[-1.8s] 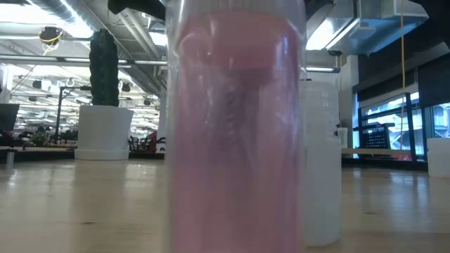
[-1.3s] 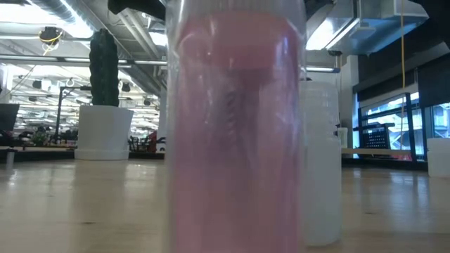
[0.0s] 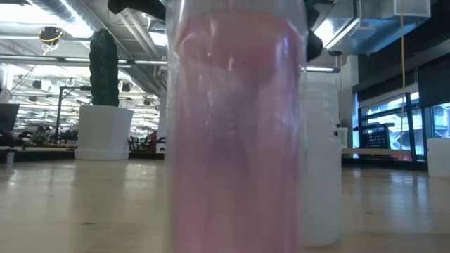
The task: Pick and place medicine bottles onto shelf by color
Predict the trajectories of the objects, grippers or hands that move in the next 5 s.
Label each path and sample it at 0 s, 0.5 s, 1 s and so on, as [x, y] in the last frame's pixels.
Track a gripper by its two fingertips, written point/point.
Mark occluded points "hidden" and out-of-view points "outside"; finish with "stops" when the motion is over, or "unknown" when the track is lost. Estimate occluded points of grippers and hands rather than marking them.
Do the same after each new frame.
left gripper: [176, 25]/[188, 7] [176, 25]/[188, 7] [179, 27]/[191, 7] [181, 28]/[193, 8] [181, 28]/[193, 8] [181, 28]/[193, 8] [181, 28]/[193, 8] [181, 28]/[193, 8] [179, 29]/[191, 9] [169, 32]/[182, 12] [159, 35]/[172, 14]
right gripper: [225, 109]/[253, 109] [236, 63]/[260, 63] outside outside outside outside outside outside outside outside [271, 46]/[292, 53]

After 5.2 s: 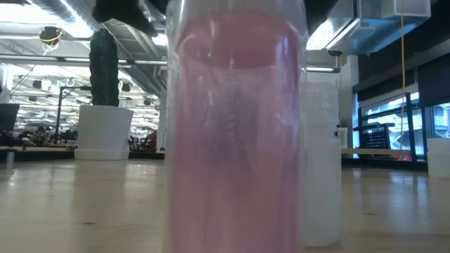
left gripper: [155, 36]/[169, 15] [70, 49]/[77, 27] [77, 36]/[90, 7] [99, 37]/[112, 12] [103, 36]/[115, 13] [110, 35]/[119, 14] stops
right gripper: [271, 46]/[292, 53] outside outside [403, 25]/[418, 11] [430, 99]/[448, 95] [433, 117]/[447, 109] [429, 124]/[440, 117] [433, 134]/[441, 127] [438, 142]/[445, 136] [438, 151]/[445, 144] [435, 154]/[442, 147]

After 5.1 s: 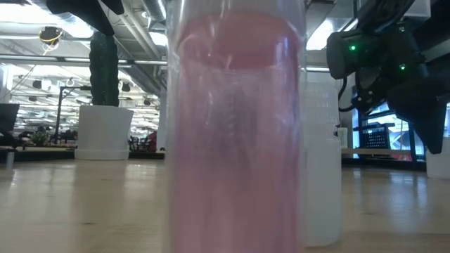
left gripper: [112, 35]/[122, 14] [112, 36]/[120, 15] [112, 36]/[120, 15] [112, 36]/[120, 15] [112, 36]/[120, 15] [113, 35]/[122, 14] [151, 25]/[162, 5] outside outside outside outside
right gripper: [435, 154]/[441, 148] [358, 145]/[367, 141] [271, 137]/[285, 137] [246, 144]/[260, 144] [243, 140]/[261, 140] [233, 112]/[258, 112] [229, 64]/[253, 64] outside outside [278, 95]/[299, 95] [292, 115]/[312, 116]

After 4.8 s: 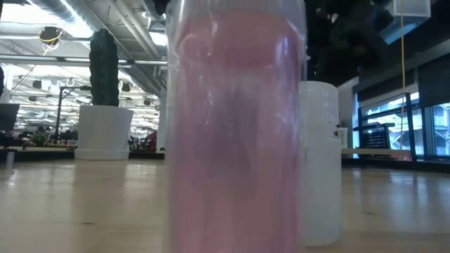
right gripper: [290, 108]/[311, 108] [296, 130]/[315, 132] [302, 151]/[319, 154] [297, 141]/[311, 144] [268, 96]/[282, 100] [248, 84]/[262, 88] [249, 91]/[263, 95] [255, 98]/[269, 102] [261, 105]/[275, 109] [264, 109]/[278, 112] [259, 102]/[274, 106]

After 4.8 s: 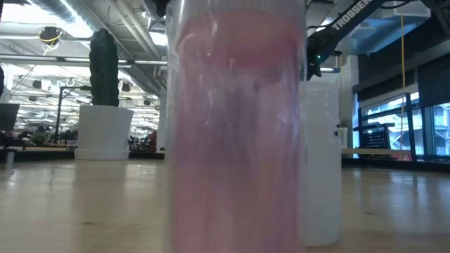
left gripper: outside outside outside outside outside outside [83, 55]/[104, 38] [143, 85]/[163, 74] [191, 111]/[209, 105] [189, 120]/[208, 115] [188, 130]/[206, 125]
right gripper: [264, 109]/[278, 112] [253, 95]/[271, 98] [243, 81]/[264, 84] [225, 53]/[246, 56] outside outside outside outside outside outside outside

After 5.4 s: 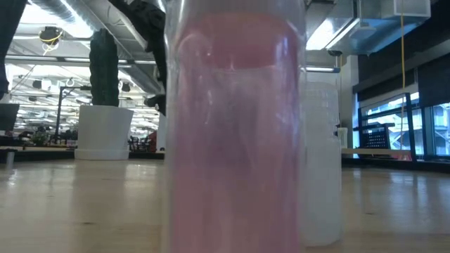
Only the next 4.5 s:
left gripper: [186, 137]/[205, 134] [187, 142]/[205, 139] [187, 142]/[204, 139] [187, 142]/[202, 139] [188, 137]/[202, 134] [190, 124]/[204, 121] [191, 114]/[205, 110] [191, 114]/[205, 110] [191, 119]/[205, 116] [190, 126]/[204, 123]

